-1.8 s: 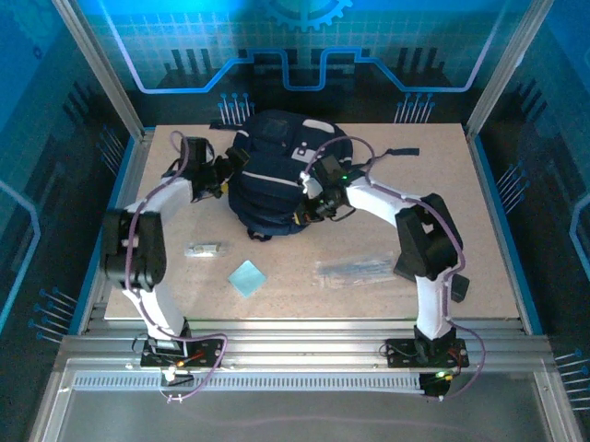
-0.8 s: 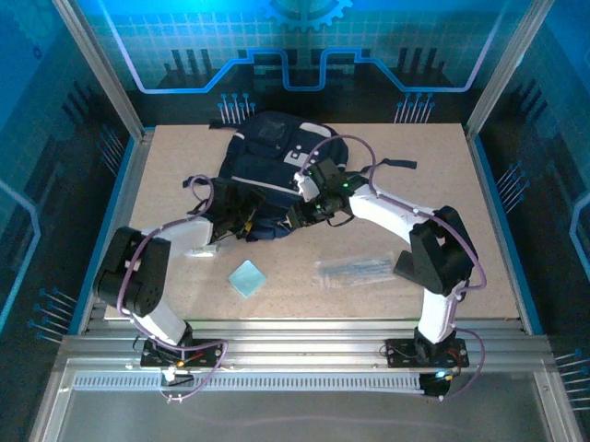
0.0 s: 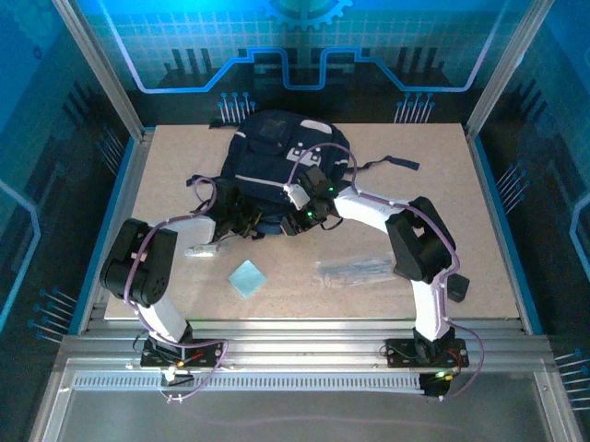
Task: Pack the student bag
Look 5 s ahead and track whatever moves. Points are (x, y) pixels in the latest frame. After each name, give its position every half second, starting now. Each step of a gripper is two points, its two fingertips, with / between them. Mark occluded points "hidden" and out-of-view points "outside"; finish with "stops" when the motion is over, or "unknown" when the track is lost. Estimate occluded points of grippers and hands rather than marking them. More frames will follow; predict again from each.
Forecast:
robot's left gripper: (259, 213)/(259, 213) (255, 211)/(255, 210) (248, 208)/(249, 208) (250, 206)/(250, 206) (250, 203)/(250, 202) (247, 200)/(247, 200) (246, 198)/(246, 197) (240, 196)/(240, 196) (241, 191)/(241, 190) stops
robot's right gripper: (286, 229)/(296, 224) (286, 227)/(289, 225) (294, 227)/(294, 227) (282, 226)/(290, 221) (272, 224)/(280, 220) (278, 219)/(278, 219) (291, 215)/(291, 215) (299, 218)/(302, 217) (269, 215)/(278, 213) (264, 208)/(271, 208) (268, 202)/(273, 202)

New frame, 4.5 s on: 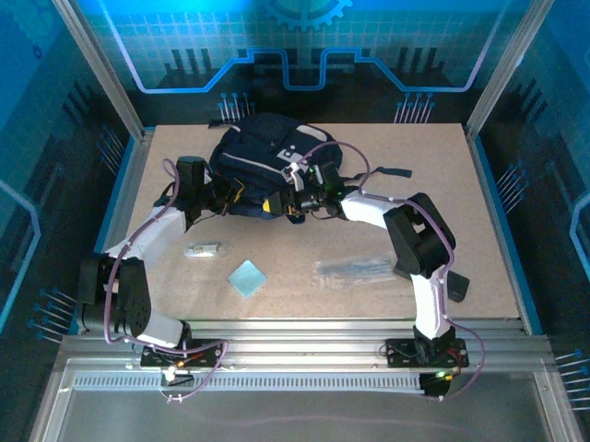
navy blue backpack: (275, 166) (276, 166) (276, 166) (276, 167) (278, 167) (279, 167) (275, 167) (272, 167) (269, 166) (282, 169) (288, 177)
robot's left gripper: (242, 189)/(243, 188) (245, 190)/(245, 190) (245, 191)/(245, 190) (243, 193)/(243, 192) (249, 195)/(249, 194) (249, 193)/(250, 192) (239, 195)/(240, 195) (236, 195)/(237, 195) (237, 192)/(238, 192) (278, 207)/(282, 201) (276, 218)/(294, 200)
robot's right gripper: (264, 208)/(271, 208) (268, 202)/(273, 202) (263, 203)/(269, 202) (266, 206)/(266, 205) (275, 207)/(275, 206) (278, 202)/(278, 202) (308, 206)/(308, 206) (327, 192)/(327, 192) (323, 184)/(329, 182) (342, 177)/(358, 174) (336, 166)/(352, 166)

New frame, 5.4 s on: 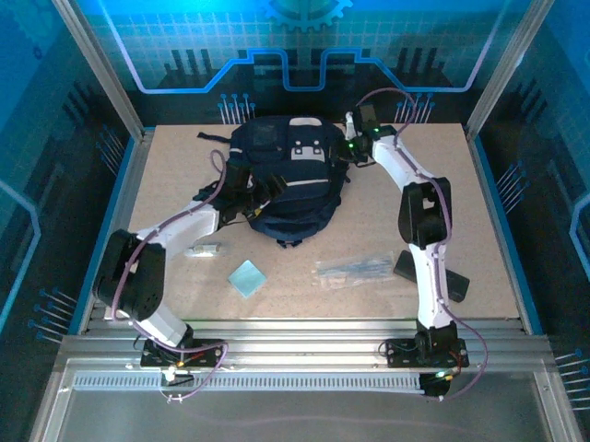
navy blue backpack: (288, 177) (287, 176) (292, 175) (295, 174) (295, 174) (298, 174) (301, 173) (301, 173) (301, 173) (303, 172) (306, 171)
robot's left gripper: (263, 204)/(282, 187) (259, 211)/(276, 193) (250, 204)/(266, 186) (247, 189)/(263, 170) (248, 191)/(266, 174) (261, 201)/(277, 183) (252, 170)/(270, 154) (258, 186)/(277, 170) (266, 200)/(282, 181) (268, 197)/(284, 180) (284, 211)/(309, 204)
robot's right gripper: (333, 155)/(340, 156) (325, 163)/(333, 164) (334, 172)/(334, 172) (342, 182)/(342, 182) (330, 174)/(344, 174) (329, 189)/(342, 190) (320, 202)/(333, 204) (321, 195)/(336, 196) (315, 201)/(330, 202) (310, 199)/(324, 201) (366, 194)/(383, 204)

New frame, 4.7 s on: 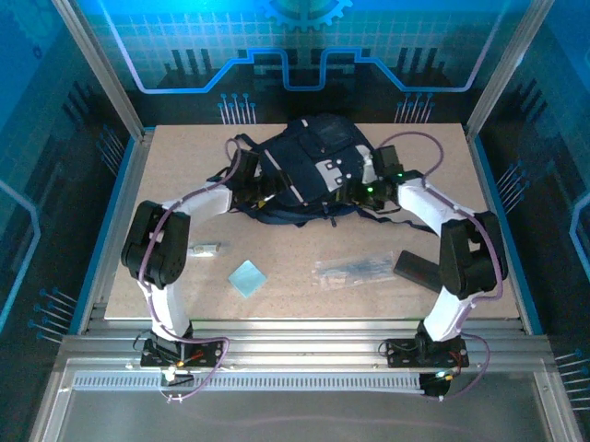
navy blue backpack: (304, 171) (305, 171) (303, 170) (301, 169) (303, 170) (306, 171) (309, 171) (313, 175) stops
robot's left gripper: (267, 199)/(287, 186) (297, 213)/(322, 208) (308, 207)/(329, 205) (307, 208)/(317, 208) (308, 207)/(309, 207) (293, 209)/(293, 209) (287, 212)/(287, 212) (317, 214)/(317, 214) (335, 210)/(335, 210) (318, 217)/(318, 217) (279, 206)/(279, 206)
robot's right gripper: (341, 198)/(357, 202) (360, 194)/(375, 204) (357, 196)/(358, 197) (354, 196)/(354, 197) (354, 196)/(354, 197) (356, 196)/(356, 196) (368, 180)/(369, 181) (369, 175)/(383, 188) (340, 191)/(352, 204) (343, 201)/(343, 201) (350, 191)/(350, 191)

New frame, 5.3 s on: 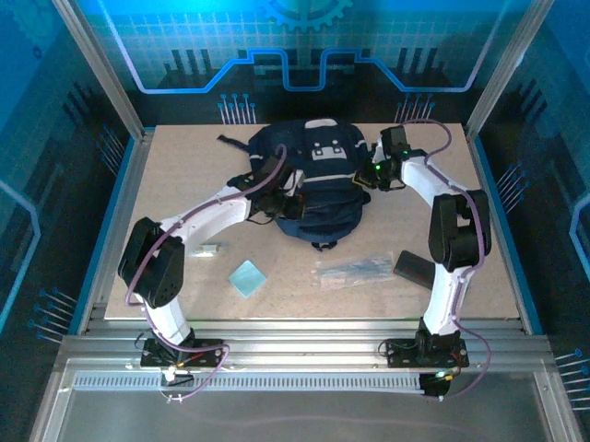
black rectangular case: (431, 275) (431, 275) (431, 275) (431, 275) (431, 275) (431, 275) (431, 275) (431, 275) (431, 275) (432, 270) (433, 244)
robot's left gripper: (299, 212)/(299, 212) (320, 212)/(320, 212) (320, 216)/(320, 216) (282, 212)/(282, 212) (262, 190)/(262, 191) (231, 177)/(248, 176) (257, 182)/(287, 179) (282, 202)/(308, 194) stops
robot's right gripper: (357, 180)/(357, 180) (366, 174)/(386, 189) (335, 202)/(344, 210) (335, 201)/(336, 201) (334, 199)/(335, 200) (329, 195)/(330, 196) (342, 195)/(369, 205) (382, 247)/(410, 268) (400, 264)/(418, 293) (424, 255)/(432, 287) (427, 235)/(439, 265)

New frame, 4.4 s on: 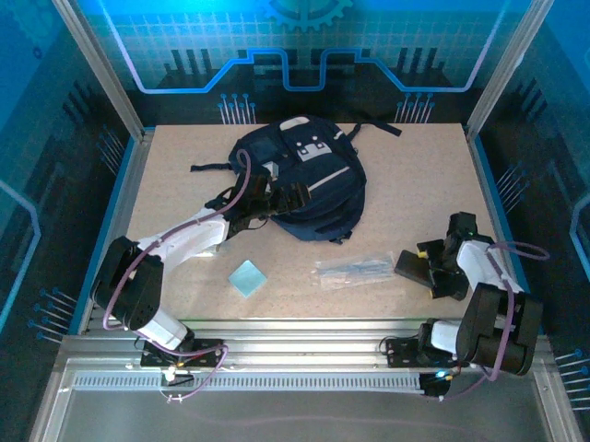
black rectangular case: (431, 275) (433, 249) (432, 229) (430, 220) (427, 215) (424, 213) (419, 210) (396, 216) (397, 214) (370, 205) (343, 196)
robot's left gripper: (279, 203)/(305, 194) (279, 204)/(304, 196) (279, 204)/(305, 196) (281, 201)/(307, 193) (282, 202)/(308, 194) (283, 198)/(311, 195) (292, 185)/(320, 191) (306, 189)/(325, 201) (316, 195)/(319, 197) (312, 177)/(312, 177) (305, 159)/(305, 159)
robot's right gripper: (422, 257)/(431, 289) (428, 241)/(438, 272) (412, 214)/(432, 238) (425, 206)/(441, 232) (418, 207)/(437, 228) (413, 211)/(430, 223) (409, 201)/(428, 212) (387, 208)/(405, 218) (388, 205)/(406, 214) (382, 201)/(399, 212) (339, 188)/(354, 200)

